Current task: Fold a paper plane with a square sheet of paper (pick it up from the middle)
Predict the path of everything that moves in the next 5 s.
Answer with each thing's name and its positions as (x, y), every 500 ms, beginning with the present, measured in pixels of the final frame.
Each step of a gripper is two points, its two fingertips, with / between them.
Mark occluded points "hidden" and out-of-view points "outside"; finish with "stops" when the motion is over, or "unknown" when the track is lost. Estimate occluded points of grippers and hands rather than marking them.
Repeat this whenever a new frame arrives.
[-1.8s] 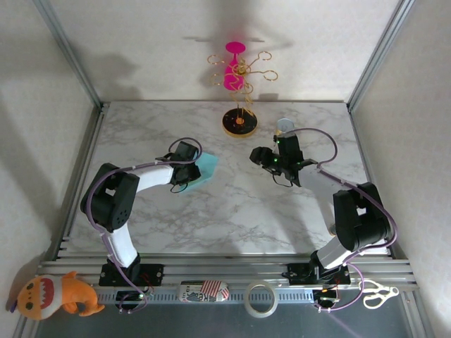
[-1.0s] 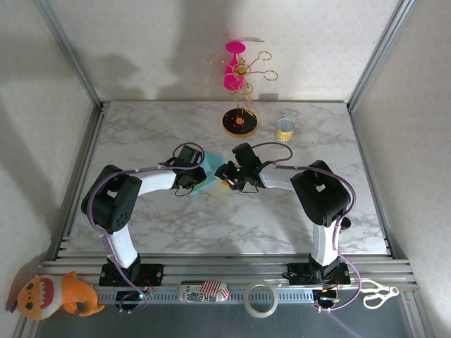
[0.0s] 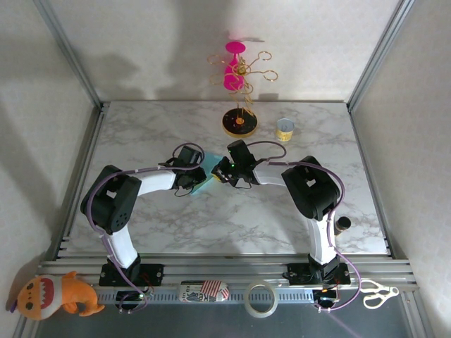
light blue folded paper: (206, 171) (214, 173) (222, 175) (224, 176) (224, 177) (224, 177) (227, 176) (230, 174) stops
robot's left gripper: (198, 179)/(202, 177) (204, 174)/(209, 171) (218, 179)/(221, 177) (219, 181)/(220, 180) (217, 183)/(218, 183) (215, 183)/(218, 182) (216, 182)/(226, 186) (221, 185)/(230, 192) (223, 185)/(228, 190) stops
robot's right gripper: (213, 174)/(214, 175) (219, 171)/(219, 171) (234, 181)/(235, 182) (234, 181)/(234, 181) (229, 181)/(232, 184) (231, 183)/(231, 183) (233, 181)/(234, 181) (235, 176)/(236, 177) stops

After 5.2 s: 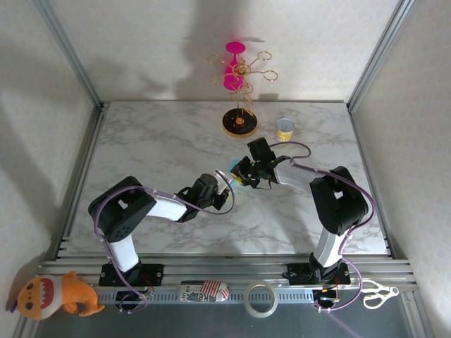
robot's right gripper: (233, 175)/(236, 179) (232, 169)/(242, 180) (253, 163)/(265, 174) (249, 171)/(261, 177) (241, 173)/(253, 176) (238, 176)/(250, 178) (236, 176)/(250, 178) stops

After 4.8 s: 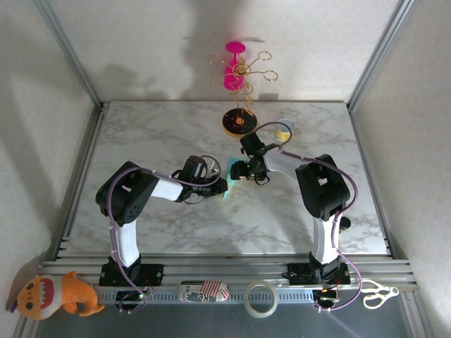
robot's left gripper: (228, 188)/(229, 188) (228, 188)/(228, 188) (228, 188)/(229, 188) (228, 188)/(229, 188) (225, 191)/(226, 191) (219, 188)/(222, 187) (227, 187)/(229, 187) stops
robot's right gripper: (235, 179)/(250, 179) (236, 181)/(252, 180) (237, 181)/(252, 181) (237, 181)/(252, 181) (237, 181)/(252, 181) (237, 181)/(252, 181) (237, 181)/(252, 181) (237, 181)/(252, 181) (237, 181)/(252, 181) (237, 181)/(252, 181) (233, 168)/(248, 169)

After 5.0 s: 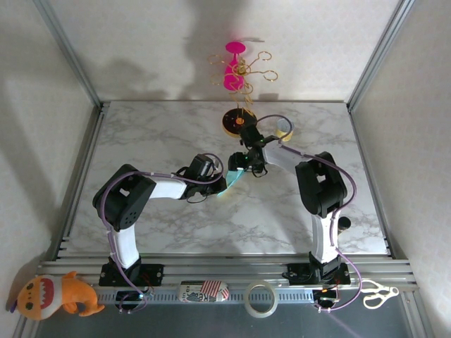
robot's left gripper: (225, 186)/(225, 186) (225, 186)/(225, 186) (225, 186)/(225, 186) (226, 184)/(226, 184) (227, 186)/(227, 186) (225, 186)/(225, 186) (221, 189)/(221, 189) (225, 184)/(225, 184) (224, 188)/(224, 188) (220, 192)/(220, 192) (213, 201)/(213, 201)
robot's right gripper: (233, 169)/(248, 170) (232, 169)/(236, 170) (229, 179)/(230, 179) stops

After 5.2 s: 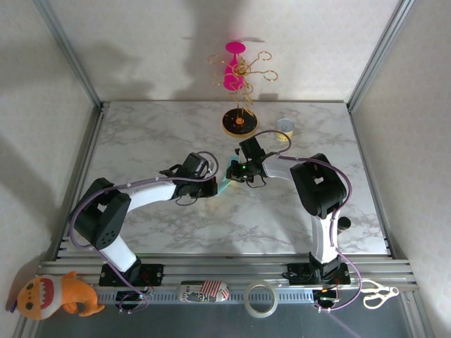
robot's left gripper: (216, 190)/(216, 190) (222, 186)/(222, 186) (223, 187)/(223, 187) (223, 187)/(223, 187) (228, 182)/(228, 182) (230, 181)/(231, 181) (230, 180)/(230, 180) (227, 181)/(227, 181) (227, 181)/(227, 181) (227, 182)/(227, 182) (233, 179)/(233, 179)
robot's right gripper: (228, 178)/(229, 179) (228, 178)/(229, 178) (228, 177)/(230, 177) (234, 172)/(236, 172) (235, 173)/(236, 173) (235, 172)/(236, 172) (233, 170)/(235, 171) (235, 171)/(236, 172) (259, 151)/(260, 151) (234, 167)/(234, 167) (233, 171)/(234, 171)

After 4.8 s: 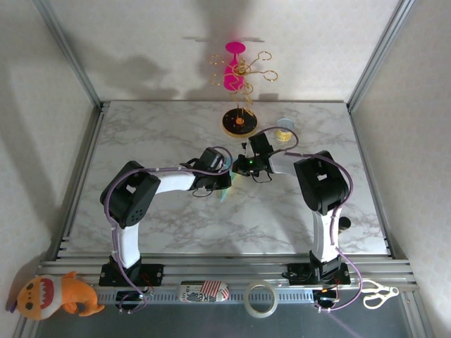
robot's left gripper: (229, 183)/(230, 183) (234, 179)/(235, 179) (229, 188)/(229, 188) (225, 199)/(225, 199) (212, 189)/(216, 189) (160, 160)/(181, 151) (151, 167)/(173, 157) (152, 170)/(174, 160) (153, 171)/(174, 161) stops
robot's right gripper: (233, 171)/(234, 171) (233, 171)/(234, 171) (233, 171)/(233, 171) (232, 171)/(233, 171) (231, 167)/(233, 167) (226, 163)/(239, 163) (219, 169)/(231, 170) (223, 172)/(231, 173) (225, 172)/(233, 172) (227, 174)/(236, 174) (235, 174)/(236, 174)

